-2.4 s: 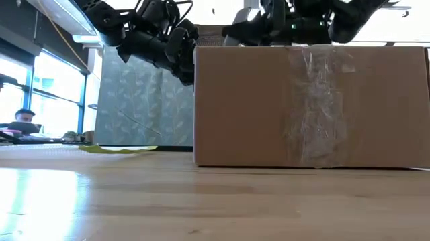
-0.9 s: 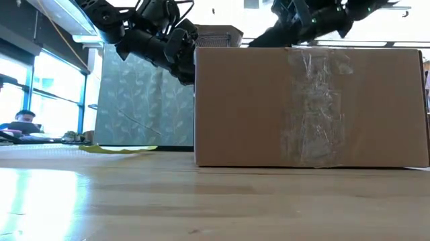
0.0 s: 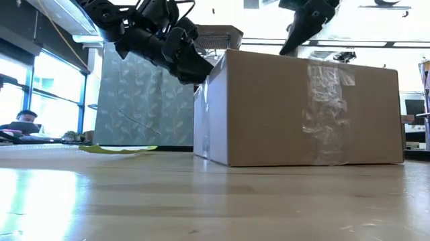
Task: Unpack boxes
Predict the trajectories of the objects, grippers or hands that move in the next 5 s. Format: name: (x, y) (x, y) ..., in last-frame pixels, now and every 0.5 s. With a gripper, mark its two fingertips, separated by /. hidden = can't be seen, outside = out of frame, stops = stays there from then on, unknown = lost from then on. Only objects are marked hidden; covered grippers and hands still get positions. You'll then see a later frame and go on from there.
brown cardboard box: (296, 109) (321, 112) (258, 102) (246, 103) (234, 104) (222, 104) (219, 106) (221, 106) (247, 106) (285, 106) (273, 107)
gray utility knife: (299, 32) (310, 39) (277, 27) (272, 26) (267, 25) (261, 24) (276, 26) (286, 25) (301, 27) (317, 25) (334, 25)
robot's left gripper: (213, 90)/(212, 84) (186, 98)/(184, 94) (214, 22)/(217, 12) (193, 76)/(197, 77) (205, 46)/(207, 44) (224, 67)/(227, 63) (219, 81)/(222, 77) (217, 85)/(220, 81) (213, 90)/(215, 86) (211, 93)/(212, 89) (184, 96)/(184, 94)
robot's right gripper: (286, 58)/(285, 59) (300, 65)/(299, 65) (249, 44)/(249, 46) (252, 35)/(250, 38) (245, 31)/(244, 34) (246, 28)/(245, 31) (255, 42)/(255, 44) (271, 47)/(270, 49) (288, 48)/(287, 50) (308, 51)/(307, 53) (317, 35)/(316, 37)

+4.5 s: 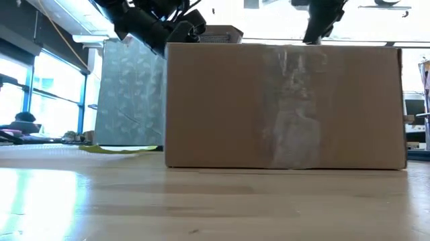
brown cardboard box: (285, 106) (273, 107) (212, 106) (216, 107) stops
gray utility knife: (317, 25) (334, 25) (286, 28) (282, 30) hidden hidden hidden hidden hidden (351, 90) (388, 143)
robot's left gripper: (211, 93)/(212, 89) (184, 96)/(184, 94) (200, 36)/(200, 28) (227, 68)/(230, 63) outside (243, 9)/outside (247, 3)/(248, 1) outside (397, 5)/outside outside outside
robot's right gripper: (308, 51)/(307, 53) (317, 35)/(316, 37) (281, 13)/(281, 15) (278, 17)/(277, 20) outside outside outside outside outside outside (307, 36)/(307, 44)

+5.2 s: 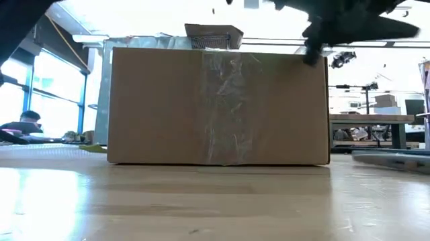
brown cardboard box: (218, 107) (218, 107) (218, 100) (220, 89) (217, 88) (214, 104) (209, 113) (210, 113) (212, 113) (219, 105) (238, 87)
gray utility knife: (400, 161) (390, 162) stops
robot's left gripper: (422, 22)/outside outside (125, 41)/(125, 40) outside outside (192, 18)/(192, 18) (187, 99)/(187, 99) (180, 96)/(180, 96) (179, 94)/(179, 94) (168, 77)/(168, 77) outside
robot's right gripper: (302, 35)/(304, 42) (295, 43)/(294, 54) (280, 52)/(277, 66) outside/(315, 2) (358, 5)/(324, 31) (343, 5)/(318, 31) (257, 75)/(260, 74) (248, 48)/(258, 46) (250, 74)/(249, 67) (253, 64)/(258, 58) (265, 75)/(268, 74)

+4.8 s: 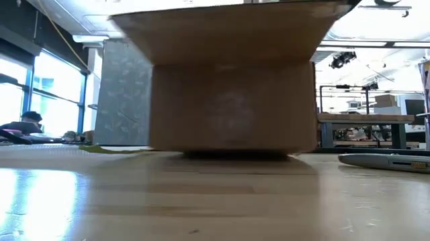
brown cardboard box: (232, 90) (249, 82) (239, 94) (240, 109) (243, 110) (234, 107) (234, 107) (236, 107) stops
robot's left gripper: outside outside (207, 35)/(207, 35) (206, 76)/(206, 76) (201, 75)/(201, 75) (185, 77)/(185, 77) (186, 78)/(186, 78) (184, 77)/(184, 77) (184, 76)/(184, 76) (184, 76)/(184, 76) (188, 67)/(188, 67)
robot's right gripper: (261, 70)/(264, 69) (264, 76)/(267, 75) (259, 69)/(262, 69) (270, 67)/(276, 65) (284, 79)/(294, 79) (295, 108)/(303, 110) (288, 86)/(296, 89) (296, 107)/(303, 112) stops

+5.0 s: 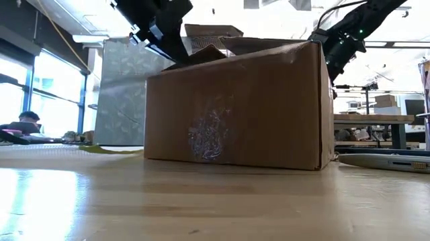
brown cardboard box: (239, 106) (236, 94) (239, 101) (245, 106) (264, 104) (318, 94) (351, 87) (351, 88) (340, 86) (318, 80) (296, 85)
gray utility knife: (390, 163) (390, 163) (390, 163) (392, 163) (402, 163) hidden hidden hidden hidden hidden hidden
robot's left gripper: (188, 67)/(188, 67) (177, 25)/(177, 25) (163, 33)/(163, 33) (138, 91)/(138, 91) (122, 112)/(122, 112) (122, 112)/(122, 112) outside (262, 2)/(262, 2) (255, 76)/(255, 76) (238, 90)/(238, 90) (195, 96)/(195, 96)
robot's right gripper: (297, 110)/(303, 114) (294, 47)/(297, 53) (253, 17)/(252, 28) (222, 73)/(225, 80) (256, 46)/(257, 59) outside/(338, 12) outside/(352, 10) (322, 29)/(313, 40) (367, 50)/(356, 63) outside outside

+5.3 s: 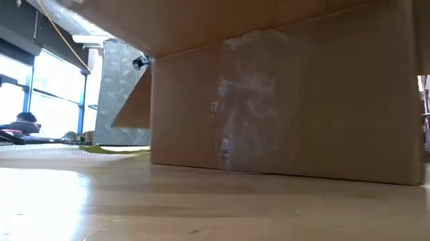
brown cardboard box: (284, 94) (270, 94) (290, 94) (302, 100) (296, 111) (289, 115) (296, 110) stops
robot's left gripper: (179, 95)/(179, 95) (179, 97)/(179, 97) (204, 87)/(204, 87) (211, 56)/(211, 56) (198, 79)/(198, 79) (194, 72)/(194, 72) (172, 50)/(172, 50) (168, 49)/(168, 49) stops
robot's right gripper: outside (343, 86)/(345, 79) (333, 42)/(339, 40) (315, 22)/(304, 39) (308, 101)/(297, 101) (302, 113)/(300, 113) (287, 66)/(281, 65) (279, 20)/(272, 26) (253, 3)/(252, 18) outside/(255, 9) outside/(254, 5)

